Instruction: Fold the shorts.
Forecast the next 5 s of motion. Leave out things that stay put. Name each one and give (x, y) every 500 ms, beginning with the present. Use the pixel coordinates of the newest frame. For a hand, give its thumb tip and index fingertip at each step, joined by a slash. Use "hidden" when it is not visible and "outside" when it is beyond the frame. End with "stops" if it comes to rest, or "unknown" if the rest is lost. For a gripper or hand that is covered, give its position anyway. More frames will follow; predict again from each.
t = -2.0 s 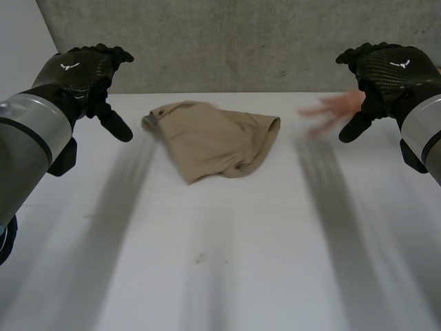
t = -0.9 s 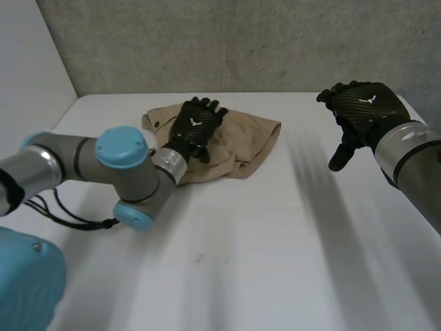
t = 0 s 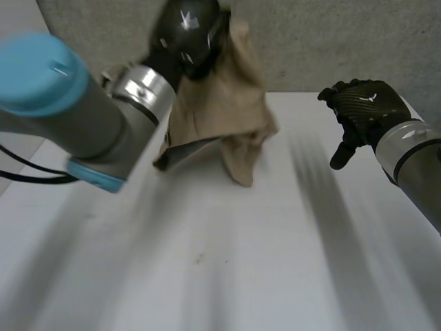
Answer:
khaki shorts: (210, 103) (193, 203) (187, 221) (187, 221) (204, 201) (246, 180) (259, 184) (260, 185) (260, 183) (262, 182) (254, 165)
left robot hand: (217, 59)/(227, 17) (190, 132)/(202, 90) (138, 170)/(147, 112) (111, 174)/(115, 119) (105, 173)/(109, 116) (167, 229)/(181, 167) (209, 222)/(216, 171) (212, 217)/(218, 172) (194, 201)/(190, 163) (218, 210)/(210, 186) (199, 164)/(196, 144)
right robot hand: (334, 165)/(319, 97) (339, 156)/(325, 84) (293, 201)/(260, 133) (199, 297)/(139, 241) (229, 204)/(204, 174) (313, 165)/(304, 141) (347, 186)/(335, 146) (341, 211)/(336, 162) (333, 194)/(330, 172) (331, 187)/(326, 170) (332, 153)/(324, 134)

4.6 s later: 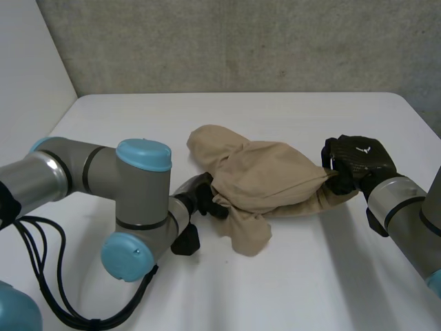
khaki shorts: (262, 182) (252, 161) (243, 141) (233, 78) (225, 161) (227, 197) (237, 230) (234, 212) (240, 188) (241, 183) (241, 183)
left robot hand: (225, 213)/(217, 193) (192, 151)/(190, 132) (160, 90)/(164, 71) outside (150, 202)/(158, 184) (140, 248)/(152, 231) (132, 247)/(147, 229) (153, 180)/(163, 166) (178, 145)/(186, 125) (167, 132)/(180, 76) (159, 189)/(172, 124)
right robot hand: (331, 186)/(326, 169) (332, 145)/(324, 125) (334, 103)/(322, 81) outside (304, 188)/(287, 163) (322, 230)/(298, 206) (342, 266)/(313, 244) (338, 210)/(316, 188) (313, 166)/(302, 145) (324, 158)/(311, 106) (326, 214)/(316, 176)

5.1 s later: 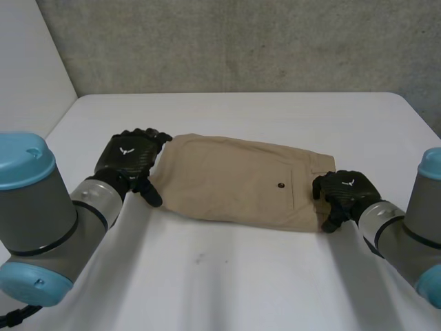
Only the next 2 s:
khaki shorts: (241, 183) (272, 189) (284, 192) (265, 200) (262, 204)
left robot hand: (158, 203)/(170, 139) (154, 205)/(165, 139) (150, 203)/(161, 136) (197, 160)/(212, 92) (226, 209)/(237, 153)
right robot hand: (326, 228)/(316, 195) (357, 189)/(343, 162) (317, 171)/(296, 150) (274, 161)/(256, 107) (290, 209)/(276, 159)

